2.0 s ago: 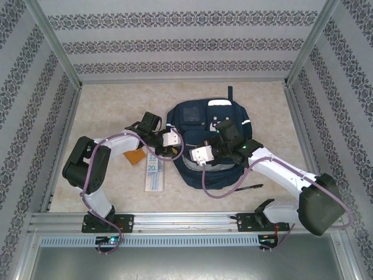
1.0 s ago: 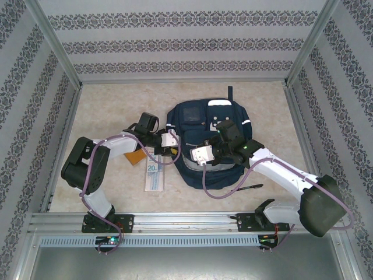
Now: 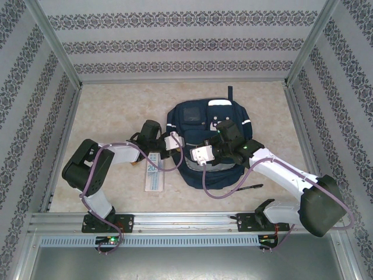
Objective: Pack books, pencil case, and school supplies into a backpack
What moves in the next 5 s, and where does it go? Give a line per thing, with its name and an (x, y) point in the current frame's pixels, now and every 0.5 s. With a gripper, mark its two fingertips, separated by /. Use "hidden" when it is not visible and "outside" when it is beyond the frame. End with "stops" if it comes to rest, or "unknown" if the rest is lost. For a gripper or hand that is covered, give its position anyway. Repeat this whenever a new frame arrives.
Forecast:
orange wallet: (135, 153) (135, 153) (135, 153) (135, 153) (135, 152) (136, 151) (150, 145) (168, 137) (190, 137) (251, 132) (247, 138)
left gripper: (182, 152)/(181, 149) (179, 145)/(173, 137) (176, 139)/(165, 124) (164, 140)/(155, 126) (147, 146)/(144, 136) (129, 153)/(133, 147) (142, 146)/(145, 142) (162, 136)/(162, 134) (177, 143)/(179, 140) (200, 170)/(206, 163) (206, 163)/(209, 158)
right gripper: (196, 159)/(196, 156) (196, 157)/(198, 143) (196, 156)/(201, 130) (188, 155)/(192, 129) (175, 154)/(176, 135) (161, 152)/(160, 142) (163, 145)/(162, 138) (168, 135)/(168, 132) (190, 136)/(189, 133) (254, 134)/(252, 132) (250, 139)/(248, 136)

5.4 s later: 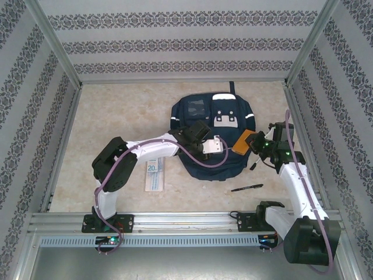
navy backpack: (213, 135) (214, 134) (214, 134) (213, 133) (208, 128) (207, 128) (206, 127) (204, 123) (202, 120) (200, 118) (198, 118)
orange wallet: (244, 142) (231, 153) (223, 155) hidden hidden hidden (202, 128) hidden hidden hidden hidden
left gripper: (210, 157)/(211, 155) (212, 135)/(212, 132) (212, 120)/(213, 117) (214, 119)/(215, 116) (213, 115)/(214, 112) (210, 114)/(211, 111) (207, 118)/(208, 116) (205, 117)/(206, 114) (202, 115)/(203, 112) (194, 122)/(197, 115) (178, 134)/(181, 123)
right gripper: (247, 142)/(245, 140) (233, 152)/(232, 149) (223, 146)/(223, 143) (215, 133)/(215, 130) (204, 134)/(204, 130) (205, 136)/(203, 130) (212, 141)/(209, 131) (205, 138)/(203, 130) (198, 136)/(197, 128) (212, 143)/(210, 136) (219, 152)/(217, 145)

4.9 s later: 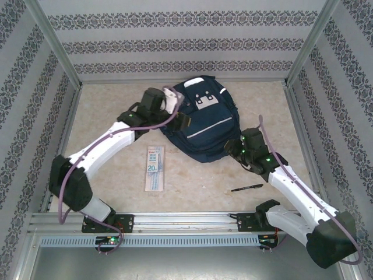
clear ruler set case: (154, 169) (154, 169) (154, 169) (154, 170) (154, 169) (167, 149) (239, 123) (264, 125) (256, 132) (254, 133) (245, 136)
left gripper: (186, 129)/(191, 118) (156, 152)/(161, 143) (146, 166)/(157, 159) (144, 166)/(153, 161) (144, 166)/(151, 161) (154, 146)/(156, 138) (191, 146)/(197, 138) (205, 148)/(212, 142) (203, 147)/(210, 142) (204, 146)/(207, 143) (209, 132)/(211, 131)
right gripper: (227, 152)/(224, 145) (189, 156)/(185, 149) (169, 161)/(159, 156) (167, 161)/(159, 157) (161, 163)/(158, 159) (175, 145)/(173, 142) (247, 124)/(246, 121) (271, 127)/(270, 124) (265, 132)/(264, 129) (264, 134)/(262, 131) (255, 138)/(254, 135)

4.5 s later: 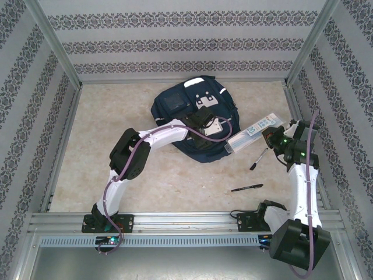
clear ruler set case: (254, 133) (245, 136) (221, 131) (203, 125) hidden hidden hidden hidden hidden hidden hidden
left gripper: (204, 146)/(207, 143) (209, 132)/(211, 131) (209, 121)/(212, 118) (210, 120)/(212, 118) (209, 120)/(212, 117) (209, 124)/(212, 120) (208, 131)/(214, 124) (194, 125)/(202, 117) (167, 123)/(181, 116) (168, 124)/(181, 118) (161, 128)/(174, 120)
right gripper: (264, 134)/(262, 131) (255, 138)/(254, 135) (230, 131)/(229, 128) (219, 125)/(218, 121) (221, 127)/(219, 120) (227, 132)/(226, 123) (235, 138)/(236, 129) (227, 144)/(229, 133) (208, 149)/(207, 138) (203, 151)/(202, 139) (195, 149)/(194, 136)

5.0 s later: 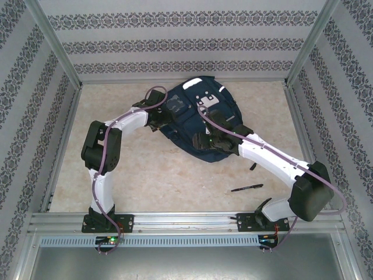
navy backpack: (201, 118) (198, 120) (195, 122) (191, 121) (185, 117) (179, 113) (175, 111) (174, 111) stops
left gripper: (161, 128)/(174, 120) (160, 136)/(172, 127) (159, 144)/(171, 134) (157, 147)/(169, 137) (154, 141)/(166, 131) (152, 135)/(164, 126) (149, 131)/(162, 122) (148, 131)/(161, 122) (147, 130)/(160, 122) (145, 122)/(159, 114) (145, 129)/(158, 118)
right gripper: (195, 149)/(194, 136) (195, 146)/(193, 135) (194, 144)/(193, 133) (191, 142)/(189, 131) (183, 141)/(181, 130) (175, 140)/(172, 128) (174, 138)/(172, 128) (185, 137)/(184, 129) (196, 136)/(196, 131) (184, 140)/(184, 134) (166, 145)/(167, 137)

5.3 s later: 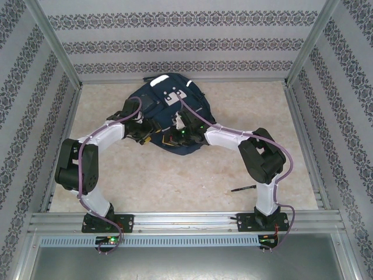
navy backpack: (171, 113) (170, 113) (169, 113) (168, 113) (169, 113) (171, 114) (171, 114) (170, 114) (184, 115) (193, 118) (191, 120)
left gripper: (148, 141)/(160, 130) (147, 141)/(158, 131) (146, 141)/(157, 133) (145, 141)/(156, 133) (145, 142)/(155, 133) (145, 142)/(155, 133) (146, 141)/(157, 132) (148, 139)/(160, 130) (150, 123)/(160, 115) (151, 123)/(161, 114) (151, 139)/(163, 128)
right gripper: (163, 143)/(164, 136) (173, 146)/(172, 139) (183, 148)/(181, 142) (184, 150)/(181, 143) (172, 149)/(169, 142) (160, 148)/(156, 140) (168, 148)/(166, 141) (180, 148)/(180, 143) (179, 148)/(178, 142) (170, 148)/(169, 141) (162, 148)/(161, 141)

